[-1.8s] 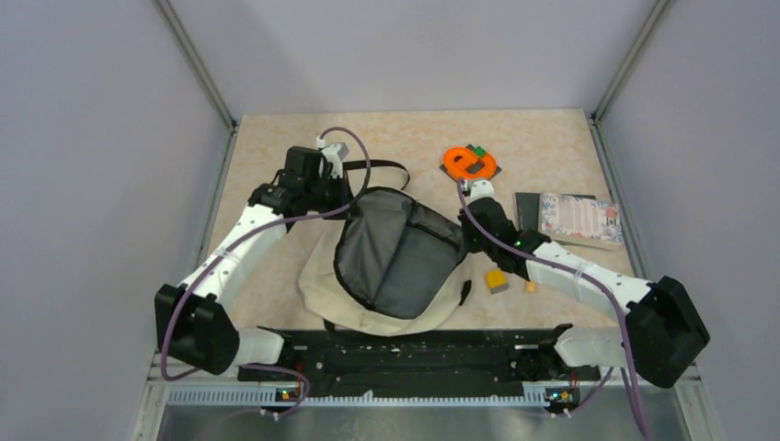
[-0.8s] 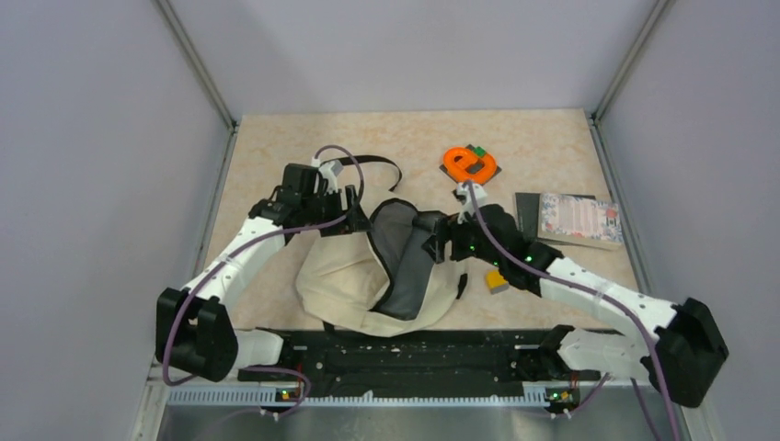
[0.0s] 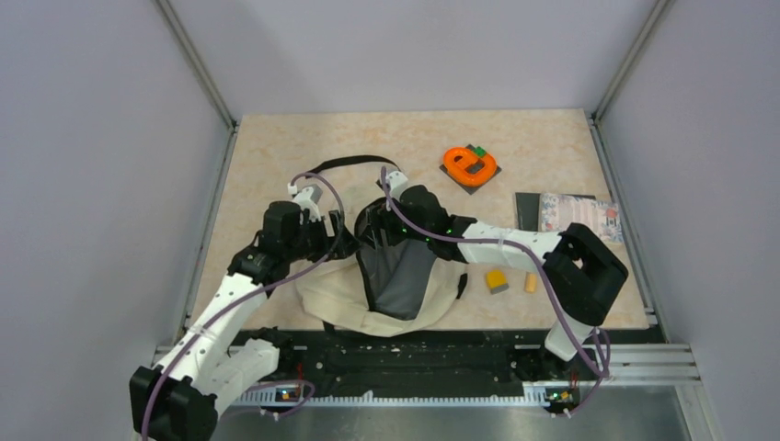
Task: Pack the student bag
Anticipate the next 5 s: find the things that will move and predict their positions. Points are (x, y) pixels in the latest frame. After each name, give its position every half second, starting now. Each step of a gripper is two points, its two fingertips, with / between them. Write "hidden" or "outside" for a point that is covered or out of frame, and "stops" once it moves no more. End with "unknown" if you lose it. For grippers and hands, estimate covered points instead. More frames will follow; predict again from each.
beige backpack: (380, 269) (380, 269) (380, 264) (380, 259) (376, 248) stops
floral book: (580, 220) (580, 220) (580, 220) (580, 220) (580, 220) (580, 220) (580, 220) (577, 217) (577, 216) (578, 217) (540, 191)
robot's left gripper: (338, 247)/(361, 244) (356, 254)/(374, 249) (364, 259)/(376, 255) (371, 230)/(371, 230) (364, 217)/(364, 217) (362, 219)/(362, 219) (357, 217)/(357, 217) stops
robot's right gripper: (360, 237)/(378, 226) (366, 232)/(384, 222) (371, 229)/(390, 219) (425, 195)/(461, 188) (550, 206)/(583, 227) (596, 231)/(614, 263) (598, 225)/(611, 255) (600, 220)/(607, 240) (611, 220)/(614, 225) (613, 215)/(616, 220) (589, 163)/(594, 165)

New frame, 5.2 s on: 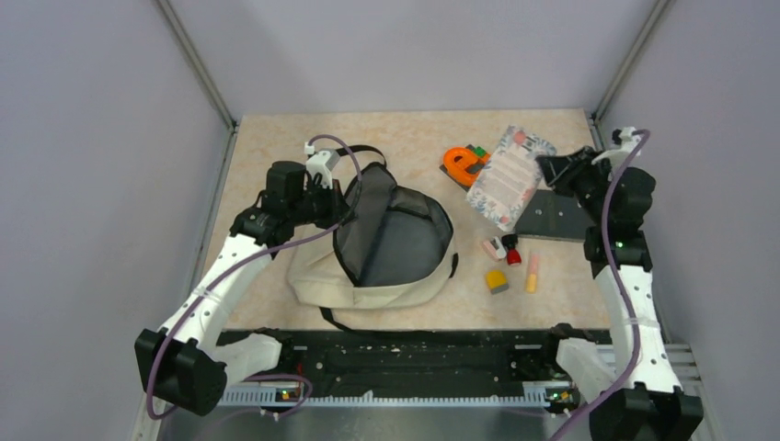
floral book: (511, 178) (421, 208) (406, 221) (391, 234) (379, 243) stops
robot's right gripper: (540, 156)/(545, 157) (445, 181)/(449, 181) (423, 211)/(427, 213) (412, 206)/(415, 209) (380, 218)/(383, 220) (372, 216)/(380, 219) (375, 215)/(396, 219) (398, 208)/(426, 204) (485, 200)/(517, 206) (555, 211)/(583, 230) (585, 203)/(612, 222)

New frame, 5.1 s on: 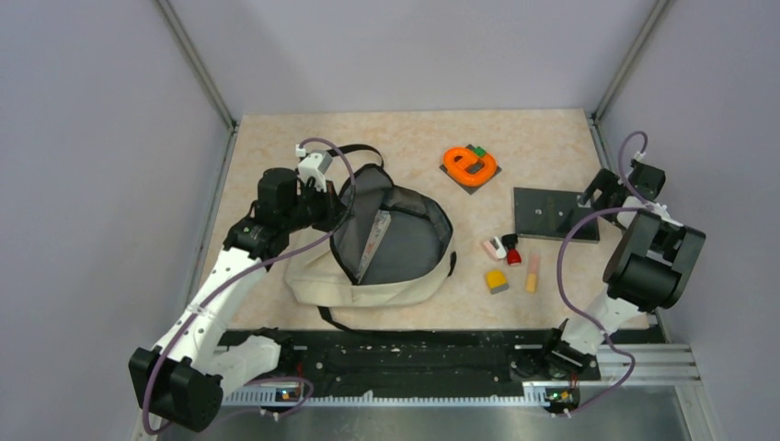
beige backpack: (370, 244) (370, 244) (369, 246) (368, 253) (368, 253) (368, 253) (368, 252) (368, 252) (368, 252) (367, 255) (365, 259)
black notebook: (555, 214) (540, 212) (506, 212) (506, 212) (506, 212) (504, 212) (501, 213) (486, 213) (467, 212) (441, 221) (423, 232)
robot's left gripper: (353, 212)/(353, 212) (352, 212)/(352, 212) (351, 214)/(351, 214) (392, 174)/(416, 186) (450, 198)/(470, 193) (454, 204)/(475, 198) (459, 204)/(477, 197) (458, 192)/(477, 187) (431, 196)/(452, 192) (388, 221)/(414, 216) (376, 238)/(402, 228)
robot's right gripper: (580, 201)/(607, 218) (550, 201)/(574, 209) (523, 205)/(549, 211) (533, 199)/(557, 208) (524, 195)/(542, 203) (522, 195)/(538, 203) (516, 194)/(533, 202) (502, 191)/(520, 197) (472, 192)/(488, 196) (430, 204)/(447, 206) (418, 210)/(434, 210)

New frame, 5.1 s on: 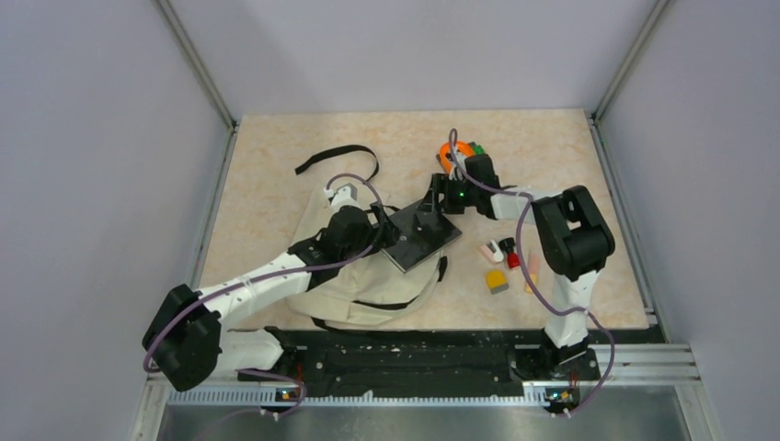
black notebook: (418, 235) (415, 236) (413, 237) (409, 234) (393, 217) (412, 218) (421, 222) (439, 213) (463, 199) (486, 202) (492, 202)
robot's left gripper: (373, 241)/(400, 231) (356, 249)/(383, 238) (365, 245)/(384, 232) (381, 232)/(382, 231) (365, 216)/(368, 215) (374, 212)/(376, 214) (379, 217)/(380, 219) (376, 214)/(379, 219) (382, 242)/(404, 257) (415, 263)/(441, 287) (403, 262)/(417, 276)
robot's right gripper: (416, 212)/(432, 212) (414, 213)/(430, 214) (411, 215)/(427, 215) (412, 213)/(429, 213) (435, 197)/(457, 191) (451, 198)/(464, 180) (454, 210)/(453, 195) (452, 210)/(451, 208) (478, 190)/(482, 190) (502, 197)/(507, 197) (504, 197)/(509, 198)

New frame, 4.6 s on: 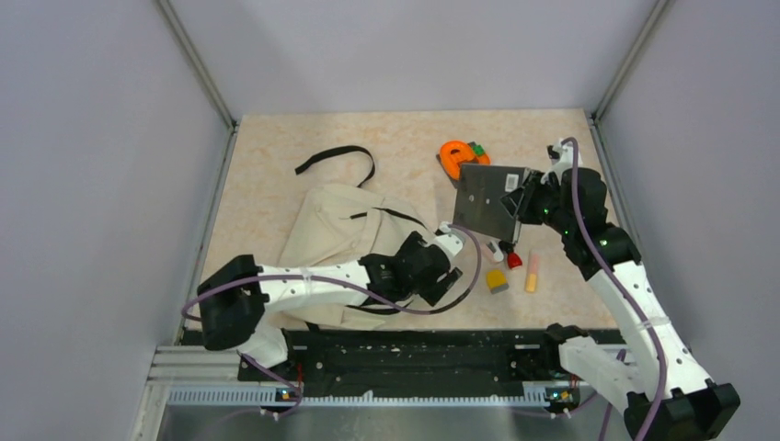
black notebook: (491, 202) (492, 202) (493, 205) (467, 234) (433, 245) (405, 247) (386, 243) hidden hidden hidden hidden
robot's left gripper: (412, 261)/(438, 284) (401, 260)/(416, 273) (397, 256)/(397, 256) (356, 221)/(356, 221) (366, 228)/(366, 228) (368, 229)/(368, 229) (370, 229)/(370, 229) (371, 230)/(371, 230) (367, 231)/(367, 231) (378, 244)/(390, 250) (384, 235)/(409, 251)
robot's right gripper: (504, 197)/(508, 198) (504, 197)/(509, 198) (505, 199)/(510, 199) (484, 231)/(487, 233) (451, 238)/(453, 241) (424, 241)/(427, 244) (383, 232)/(386, 235) (346, 233)/(354, 237) (365, 233)/(391, 233) (439, 221)/(471, 223) (431, 224)/(462, 217)

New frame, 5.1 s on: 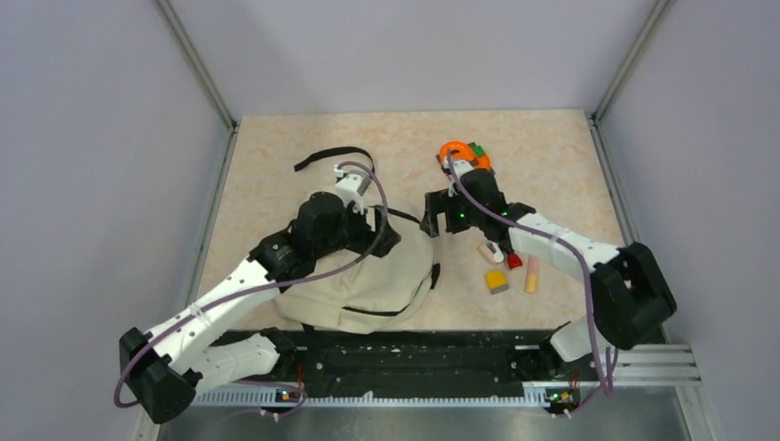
beige backpack: (356, 261) (356, 261) (352, 264) (347, 267) (348, 266) (349, 265) (349, 265) (348, 264) (347, 264) (345, 264) (342, 268)
robot's left gripper: (371, 228)/(399, 236) (334, 250)/(362, 241) (328, 247)/(355, 237) (331, 229)/(359, 224) (351, 229)/(374, 229) (351, 230)/(374, 227) (344, 205)/(369, 202) (346, 195)/(371, 198) (361, 196)/(361, 196) (358, 196)/(358, 196) (349, 194)/(351, 194)
robot's right gripper: (421, 225)/(449, 217) (402, 215)/(420, 205) (414, 226)/(414, 226) (416, 270)/(428, 264) (406, 234)/(423, 224) (398, 242)/(408, 233) (393, 239)/(399, 233) (394, 237)/(394, 237) (399, 241)/(399, 241) (405, 275)/(406, 275) (410, 297)/(410, 297)

